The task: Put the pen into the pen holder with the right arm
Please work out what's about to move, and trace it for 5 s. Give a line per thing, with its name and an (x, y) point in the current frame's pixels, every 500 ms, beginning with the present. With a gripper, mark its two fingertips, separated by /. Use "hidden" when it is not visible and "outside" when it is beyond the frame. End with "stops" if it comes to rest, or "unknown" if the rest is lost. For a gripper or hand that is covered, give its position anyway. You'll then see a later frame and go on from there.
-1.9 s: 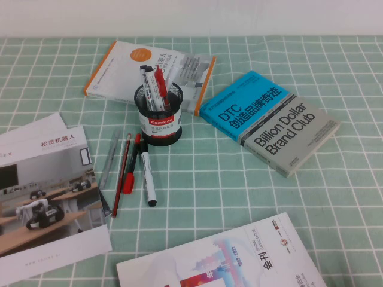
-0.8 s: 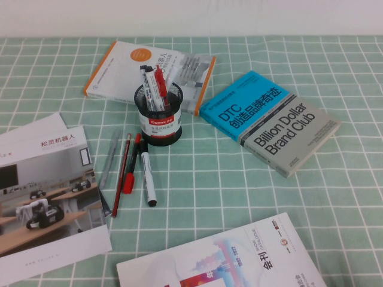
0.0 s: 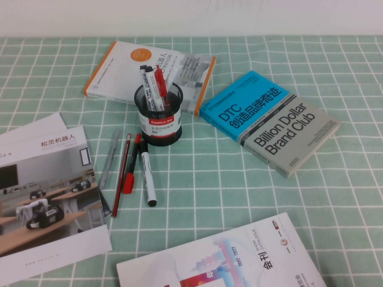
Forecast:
white marker with black cap: (148, 173) (148, 173) (148, 173) (148, 173) (148, 173) (148, 173) (148, 173) (149, 173) (151, 169) (147, 155) (148, 111)
red and black pen: (132, 164) (132, 164) (132, 164) (132, 164) (132, 164) (132, 164) (132, 164) (132, 164) (131, 164) (124, 165) (121, 166)
robot's right gripper: outside outside outside (354, 191)/(354, 191) (238, 187)/(238, 187) (157, 174)/(170, 171) (140, 157)/(152, 154) (145, 167)/(157, 163) (146, 170)/(153, 168) (129, 155)/(136, 153) (153, 115)/(161, 112)

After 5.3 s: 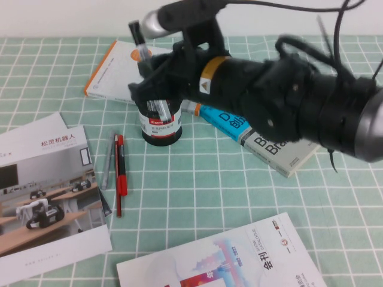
white marker with black cap: (150, 72) (153, 69) (156, 74) (159, 91) (152, 103) (147, 104) stops
robot's right gripper: (143, 67)/(151, 64) (149, 49)/(156, 46) (151, 68)/(158, 66) (153, 79)/(159, 77) (145, 78)/(166, 71) (175, 46)/(176, 45) (294, 110)/(294, 110) (360, 224)/(360, 224) outside outside outside

